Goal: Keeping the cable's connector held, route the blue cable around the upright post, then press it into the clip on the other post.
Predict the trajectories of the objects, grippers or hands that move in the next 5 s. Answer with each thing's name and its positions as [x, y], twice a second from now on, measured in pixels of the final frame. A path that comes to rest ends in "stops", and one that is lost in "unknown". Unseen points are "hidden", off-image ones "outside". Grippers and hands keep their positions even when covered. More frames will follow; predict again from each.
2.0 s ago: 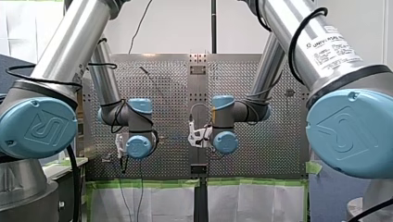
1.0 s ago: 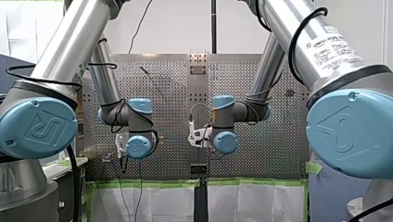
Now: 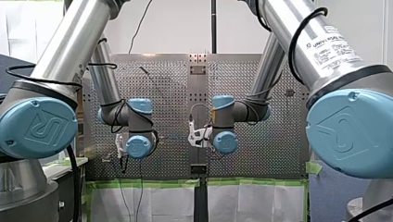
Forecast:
robot's left gripper: [154, 135] [154, 135] [154, 135] [154, 135] [154, 135] [154, 135] [154, 135] [154, 135] [152, 141] [151, 145] [151, 145]
robot's right gripper: [211, 131] [211, 131] [211, 131] [211, 131] [211, 131] [211, 131] [211, 131] [211, 131] [211, 131] [211, 131] [211, 143]

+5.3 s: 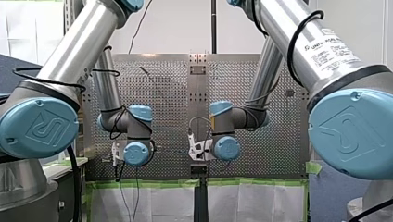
blue cable: [139, 180] [139, 173] [139, 166] [140, 154] [137, 146] [132, 138] [127, 132] [127, 129] [126, 127] [123, 128] [119, 129]
robot's left gripper: [151, 145] [152, 141] [148, 128] [149, 105] [145, 79] [139, 63] [136, 39] [137, 37] [132, 46] [125, 56] [123, 64]
robot's right gripper: [212, 147] [212, 139] [204, 111] [201, 85] [198, 79] [193, 65] [191, 50] [189, 35] [187, 37] [185, 49] [187, 60]

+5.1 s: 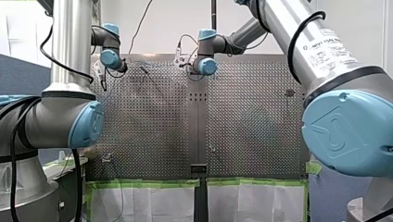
blue cable: [119, 129] [120, 136] [122, 142] [131, 145] [138, 147] [138, 145] [142, 143] [146, 142] [148, 141] stops
robot's left gripper: [126, 67] [133, 77] [137, 78] [137, 81] [140, 90] stops
robot's right gripper: [188, 62] [192, 73] [190, 85] [190, 99] [191, 107] [194, 126] [197, 147] [200, 166] [207, 190] [215, 198] [224, 183]

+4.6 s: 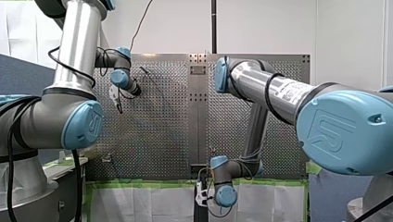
robot's left gripper: [140, 90] [139, 90] [138, 91] [137, 91] [138, 92] [138, 92] [135, 94] [134, 92] [130, 90] [130, 85] [132, 83]
robot's right gripper: [217, 197] [225, 180] [231, 165] [238, 162] [242, 166] [243, 162] [234, 163] stops

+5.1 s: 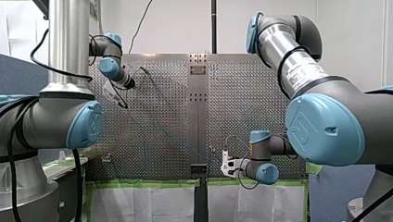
blue cable: [150, 140] [150, 138] [150, 137] [150, 135] stops
robot's left gripper: [133, 84] [135, 79] [135, 75] [133, 65] [129, 59] [135, 56] [134, 55] [136, 59] [136, 59] [137, 59] [147, 63]

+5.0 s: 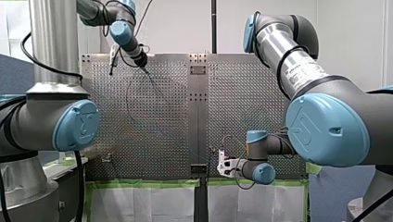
robot's left gripper: [147, 63] [158, 68] [169, 76] [162, 90] [160, 87] [159, 93] [159, 101] [157, 105] [155, 116] [159, 131] [165, 135]

